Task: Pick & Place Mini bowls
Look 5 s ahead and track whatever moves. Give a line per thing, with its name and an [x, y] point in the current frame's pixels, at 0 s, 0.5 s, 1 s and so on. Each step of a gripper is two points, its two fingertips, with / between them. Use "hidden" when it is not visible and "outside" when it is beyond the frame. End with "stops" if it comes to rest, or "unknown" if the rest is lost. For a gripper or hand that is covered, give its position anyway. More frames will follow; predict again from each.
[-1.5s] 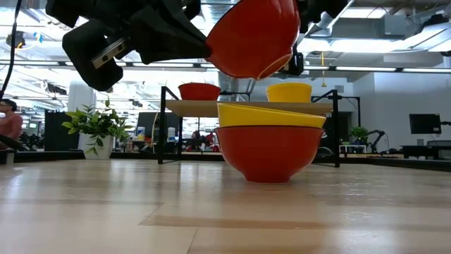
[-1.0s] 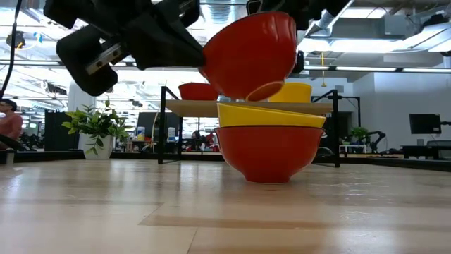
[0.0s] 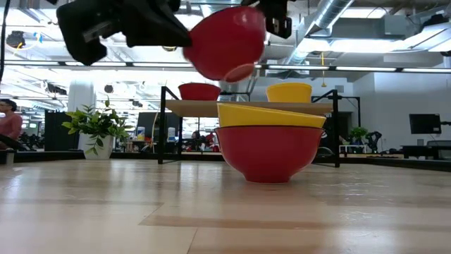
red bowl: [225, 44] [215, 30] [205, 16] [201, 25] [199, 40] [197, 55] [199, 66] [201, 74] [198, 77] stops
robot's left gripper: [191, 38]/[191, 38] [174, 26]/[174, 26] [178, 3]/[178, 3] [166, 3]/[166, 3] [174, 17]/[174, 17] [185, 42]/[185, 42] [191, 64]/[191, 64] [190, 67]/[190, 67] [188, 69]/[188, 69] stops
robot's right gripper: [244, 7]/[245, 18] outside/[257, 8] outside outside [258, 32]/[263, 39] [253, 57]/[258, 60] stops

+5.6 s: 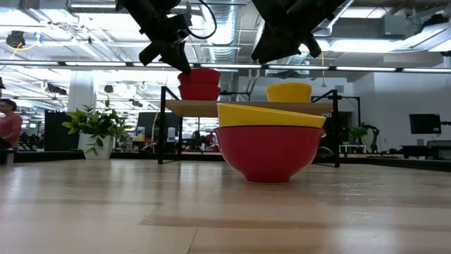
red bowl: [199, 79] [199, 83] [200, 88] stops
robot's left gripper: [189, 71]/[188, 72] [189, 73]/[188, 74] [189, 80]/[188, 81] [189, 77]/[188, 79] [190, 75]/[187, 78] [184, 48]/[182, 50] outside outside outside outside outside
robot's right gripper: [253, 59]/[258, 62] [252, 57]/[257, 60] [251, 57]/[257, 60] [252, 57]/[257, 60] [252, 57]/[257, 60] [252, 57]/[257, 60] [251, 58]/[257, 61] outside outside outside [306, 17]/[313, 28]

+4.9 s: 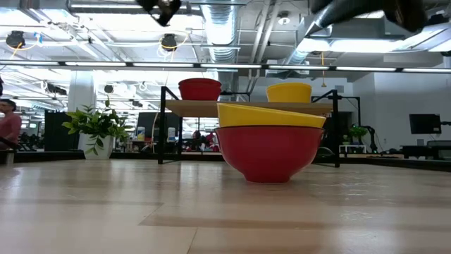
yellow bowl: [270, 132] [270, 132] [270, 132] [270, 132] [270, 132] [270, 132] [270, 126] [271, 118] [286, 90] [279, 30] [277, 20]
robot's left gripper: outside [131, 8]/outside [130, 26]/[117, 8] [135, 16]/outside [137, 13]/outside [138, 10]/outside [139, 8]/outside [139, 8]/outside [140, 7]/outside [140, 7]/outside [151, 17]/[141, 0]
robot's right gripper: [314, 15]/[320, 26] [291, 81]/[298, 87] [289, 102]/[293, 105] [285, 109]/[288, 111] [284, 111]/[287, 113] [284, 123]/[287, 125] [285, 120]/[286, 120] [278, 109]/[278, 109] [286, 95]/[286, 95] [277, 40]/[277, 40] [279, 21]/[279, 21]

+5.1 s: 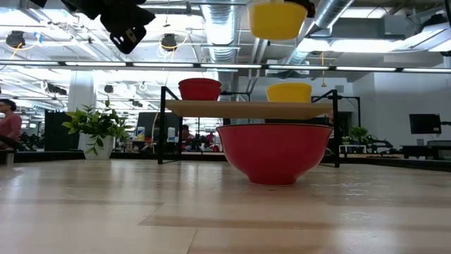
yellow bowl: [277, 20] [290, 50] [292, 69] [290, 77] [291, 79] [292, 85] [291, 87] [291, 87] [288, 88] stops
robot's left gripper: [152, 18]/[143, 2] [161, 27]/[156, 13] [166, 27]/[163, 13] stops
robot's right gripper: [282, 26]/[282, 26] [299, 51]/[299, 51] [298, 69]/[298, 69] [293, 75]/[293, 76] [293, 76]/[293, 76] [293, 75]/[294, 76] [291, 71]/[292, 72] [303, 72]/[303, 72] [303, 81]/[303, 81] [305, 77]/[305, 77] [285, 25]/[285, 25]

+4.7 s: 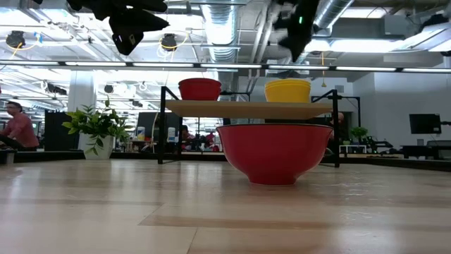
robot's left gripper: [167, 24]/[164, 10] [167, 24]/[164, 10] [166, 22]/[162, 8] [163, 17]/[158, 1] [199, 12]/[193, 1] [205, 29]/[203, 17] [194, 57]/[196, 44] [197, 61]/[199, 43] [223, 99]/[230, 83] [234, 95]/[236, 83] [234, 109]/[238, 95]
robot's right gripper: [295, 64]/[295, 64] [290, 11]/[290, 11] outside outside [362, 24]/[362, 25] [340, 55]/[339, 56] [328, 49]/[326, 53] [320, 39]/[317, 47] [319, 42]/[316, 51] [319, 51]/[316, 58] [309, 47]/[308, 55]

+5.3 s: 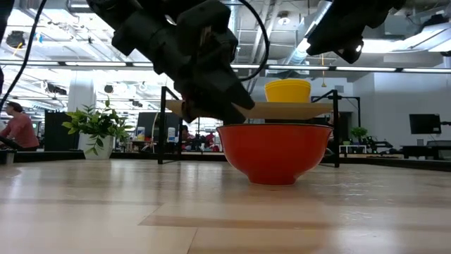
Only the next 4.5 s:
red bowl with patterned interior: [274, 153] [274, 153] [270, 150] [266, 148] [266, 150] [259, 147] [234, 147] [221, 150] stops
robot's left gripper: [242, 120]/[248, 105] [237, 136]/[243, 123] [224, 146]/[231, 136] [226, 144]/[231, 136] [233, 136]/[233, 135] [233, 134]/[233, 134] [217, 117]/[217, 117] [201, 130]/[201, 130] [200, 133]/[202, 130] [202, 108]/[203, 100]
robot's right gripper: [309, 47]/[308, 54] [309, 50]/[309, 57] [309, 50]/[308, 57] [309, 48]/[309, 56] [310, 49]/[309, 57] [311, 48]/[310, 56] [311, 48]/[310, 56] [328, 79]/[321, 84] [308, 78]/[304, 84] [306, 73]/[302, 79]

